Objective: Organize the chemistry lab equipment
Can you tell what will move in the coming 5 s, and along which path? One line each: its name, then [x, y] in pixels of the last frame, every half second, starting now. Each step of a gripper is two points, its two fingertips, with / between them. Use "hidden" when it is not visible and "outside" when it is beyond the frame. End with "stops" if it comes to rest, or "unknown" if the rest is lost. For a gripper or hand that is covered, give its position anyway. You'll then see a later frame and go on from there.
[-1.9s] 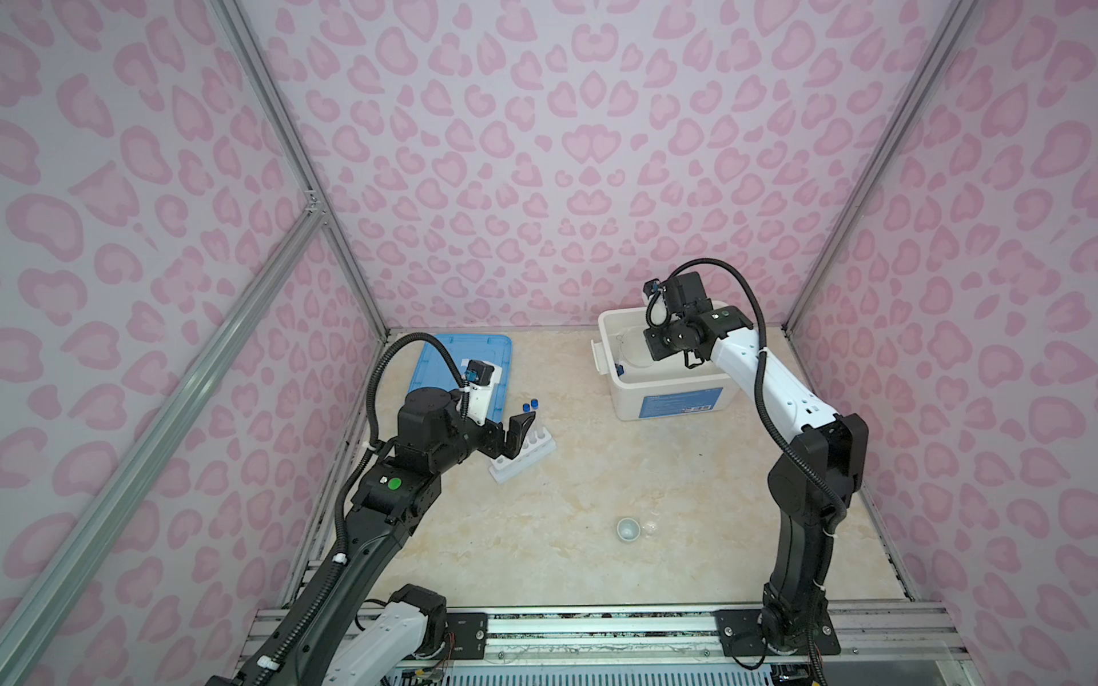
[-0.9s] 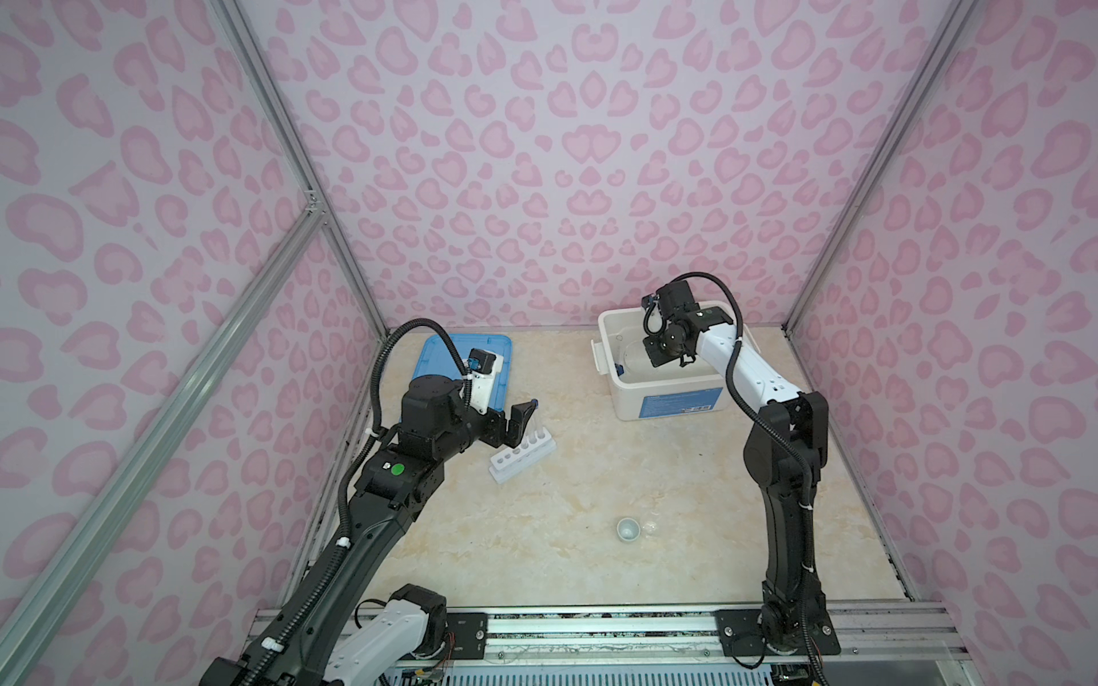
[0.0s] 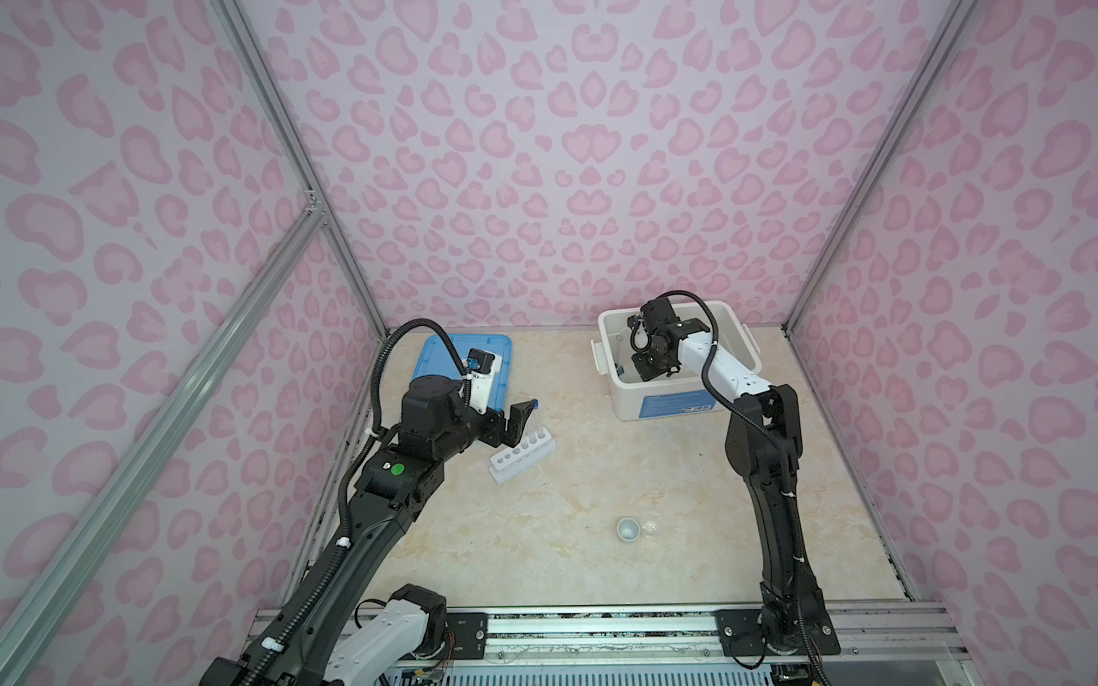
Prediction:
robot's left gripper: [489, 385]/[532, 404] [488, 387]/[531, 405] [488, 387]/[531, 405] [489, 387]/[532, 404] [489, 387]/[532, 404] [488, 386]/[531, 404] [486, 387]/[530, 405] [486, 388]/[529, 407] [492, 389]/[534, 409] [502, 398]/[541, 420] [514, 403]/[550, 426]
robot's right gripper: [647, 368]/[648, 368] [644, 371]/[645, 371] [642, 372]/[642, 372] [642, 375]/[642, 375] [642, 377]/[643, 377] [641, 378]/[644, 376] [641, 369]/[646, 366] [648, 351]/[654, 348] [659, 340]/[666, 337] [665, 386]/[677, 380] [645, 468]/[658, 458]

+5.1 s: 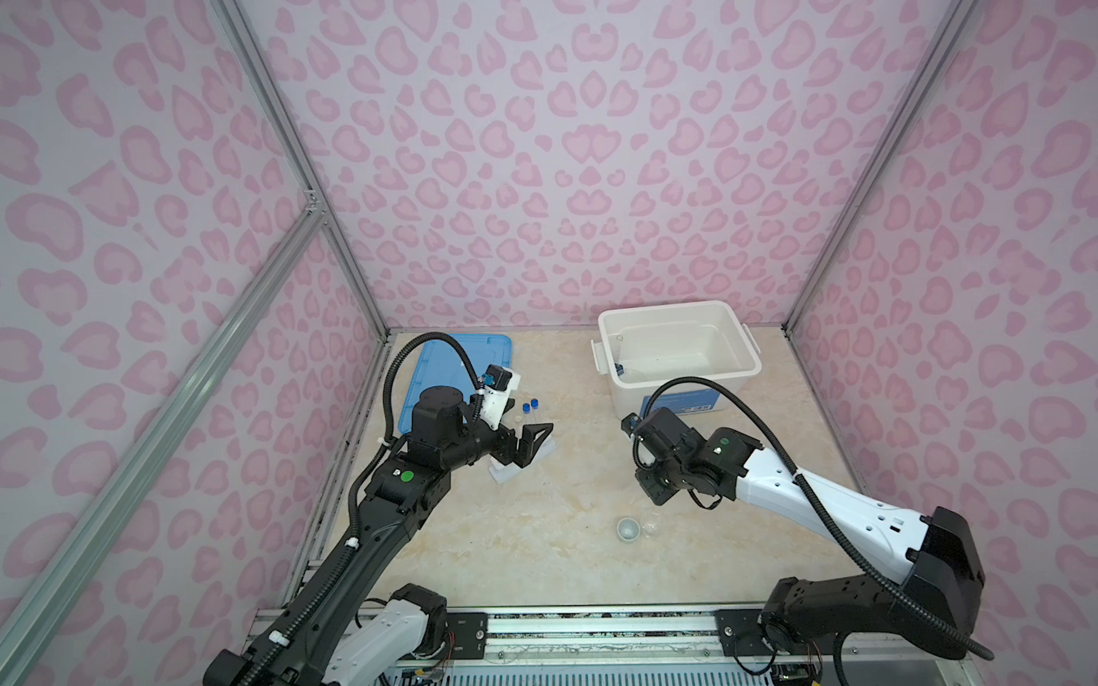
small round grey dish: [628, 530] [628, 530] [628, 530] [628, 530] [628, 530] [627, 529] [624, 525] [628, 508] [641, 471] [663, 425] [683, 372]
robot's right gripper: [643, 481]/[655, 471] [628, 517]/[637, 506] [629, 520]/[636, 511] [627, 524]/[633, 515] [628, 527]/[633, 520] [627, 525]/[630, 521] [628, 522]/[630, 519] [631, 508]/[632, 506] [643, 467]/[645, 465] [668, 418]/[670, 416] [687, 368]/[689, 367]

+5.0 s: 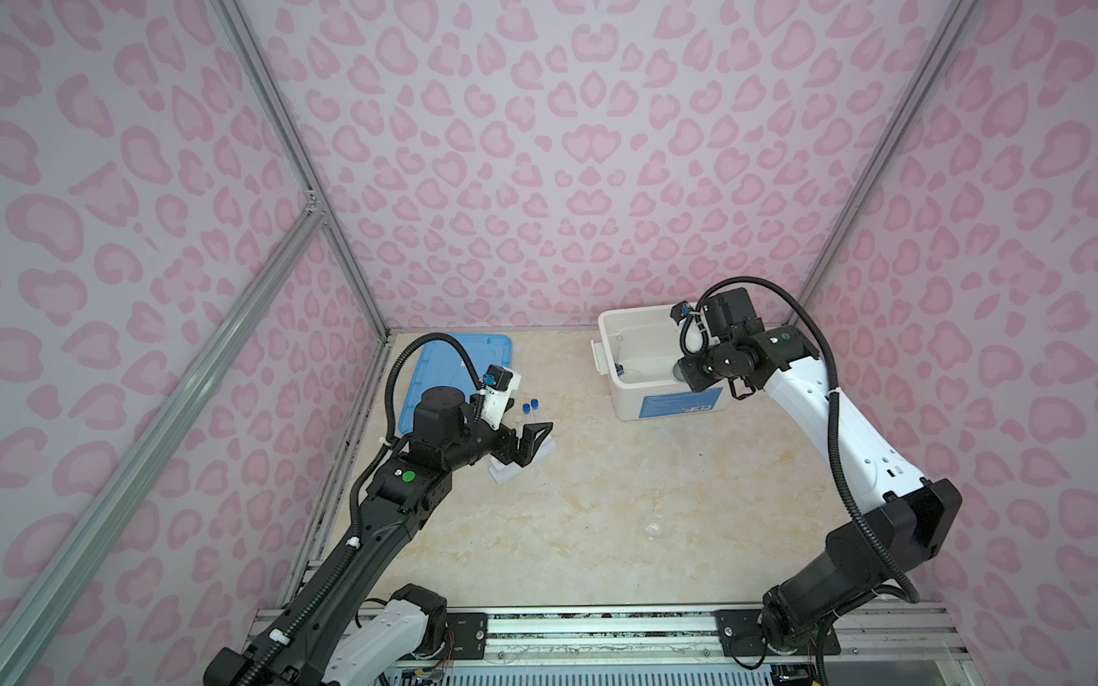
small round grey dish: [683, 372] [678, 347] [669, 349] [664, 356] [664, 362] stops
robot's right gripper: [687, 368]/[689, 367] [685, 340]/[688, 339] [671, 342]/[673, 342] [668, 357]/[670, 356] [669, 363]/[670, 362] [668, 367]/[670, 366] [669, 368]/[670, 368] [668, 370]/[669, 370] [667, 371]/[670, 370] [664, 366]/[672, 363] [670, 341]/[681, 337]

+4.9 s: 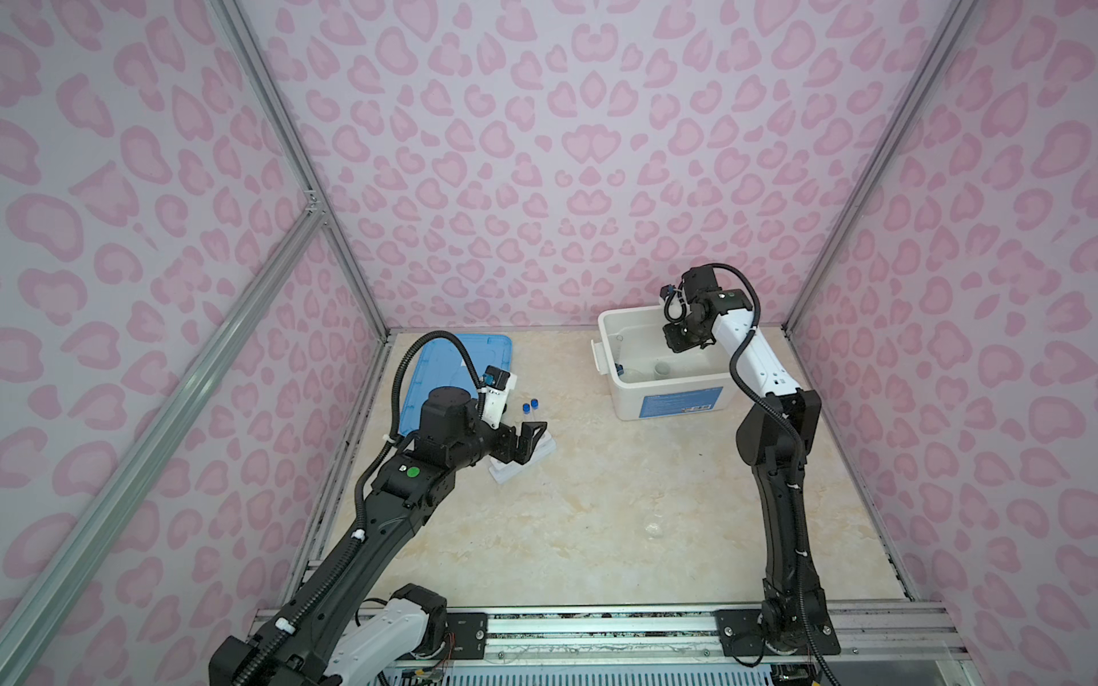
robot's left gripper: [507, 407]/[545, 425] [508, 406]/[545, 426] [513, 403]/[549, 427] [527, 401]/[562, 429] [540, 410]/[572, 440] stops
robot's right gripper: [669, 345]/[679, 341] [677, 337]/[688, 332] [677, 370]/[689, 364] [679, 439]/[694, 432] [673, 488]/[690, 482] [668, 508]/[683, 504] [662, 522]/[675, 518] [659, 525]/[668, 522] [660, 523]/[662, 522] [660, 518]/[660, 518] [668, 479]/[669, 479]

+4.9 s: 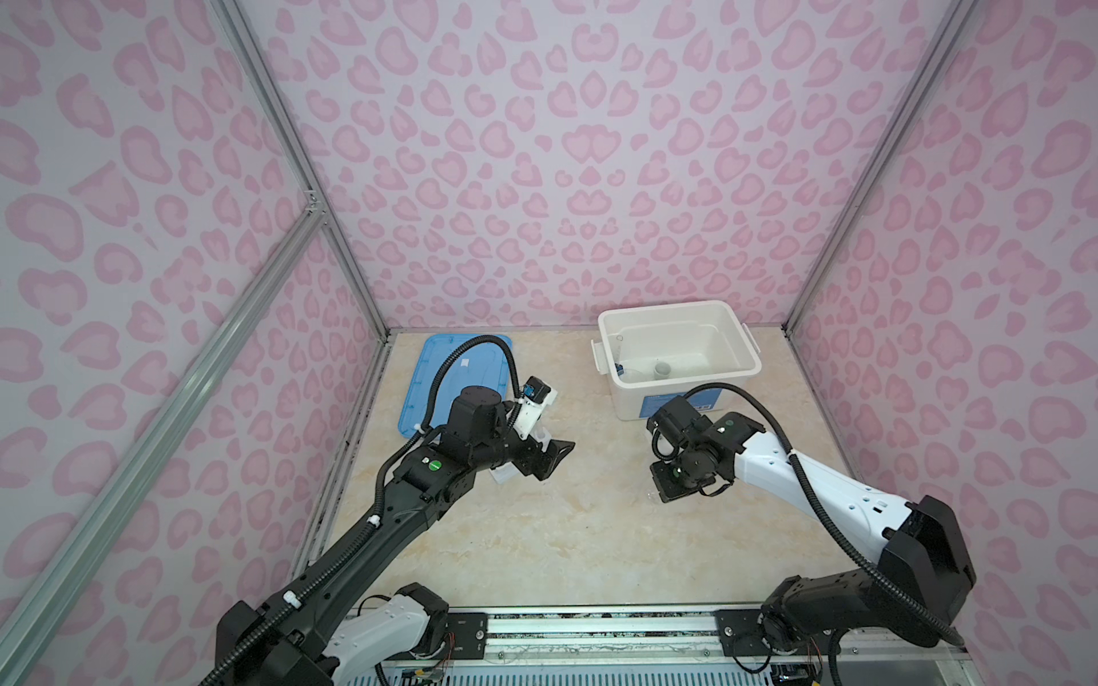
robot's right gripper: [663, 489]/[664, 489] [685, 443]/[686, 443] [704, 383]/[705, 383] [710, 346]/[711, 346] [712, 344]/[713, 344] [707, 348]/[707, 348] [703, 357]/[704, 356] [702, 364]/[702, 364] stops

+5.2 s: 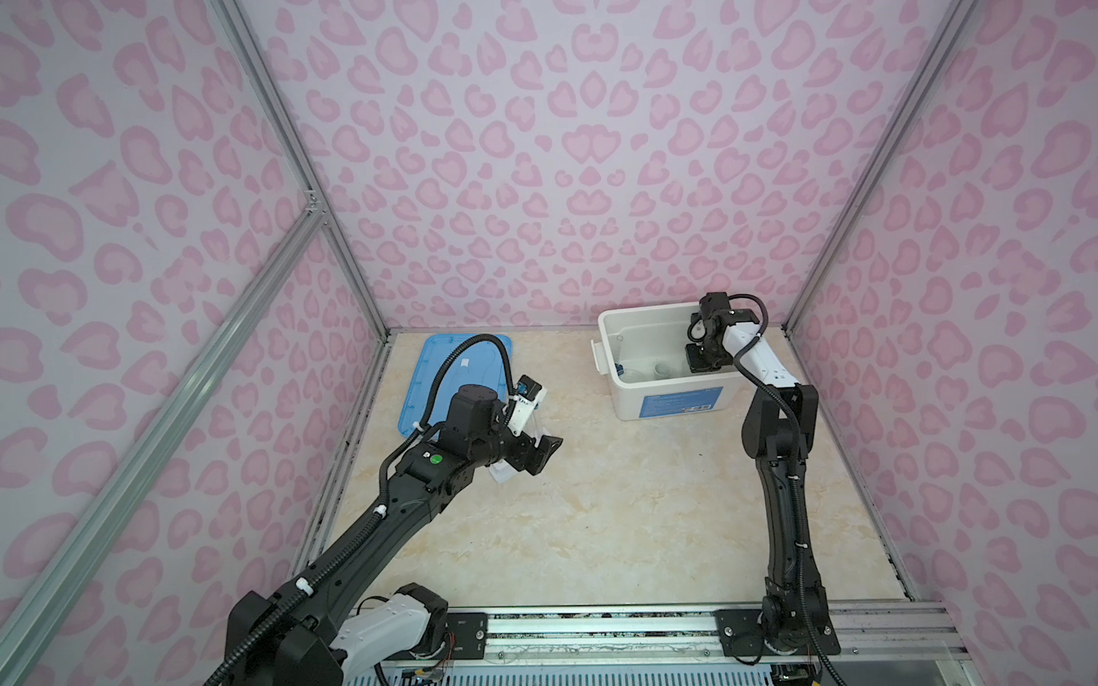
robot's left gripper: [526, 415]/[560, 441] [526, 414]/[560, 440] [523, 411]/[558, 438] [523, 407]/[557, 434] [514, 397]/[549, 422] [481, 378]/[518, 389] [412, 386]/[450, 374] [385, 411]/[425, 396] [379, 418]/[412, 408] [377, 422]/[406, 415] [383, 419]/[404, 415]
robot's right gripper: [697, 370]/[700, 369] [696, 366]/[703, 365] [702, 345]/[712, 344] [707, 337]/[718, 335] [707, 349]/[722, 345] [703, 399]/[720, 395] [678, 422]/[694, 418] [662, 424]/[676, 420] [655, 424]/[667, 419] stops

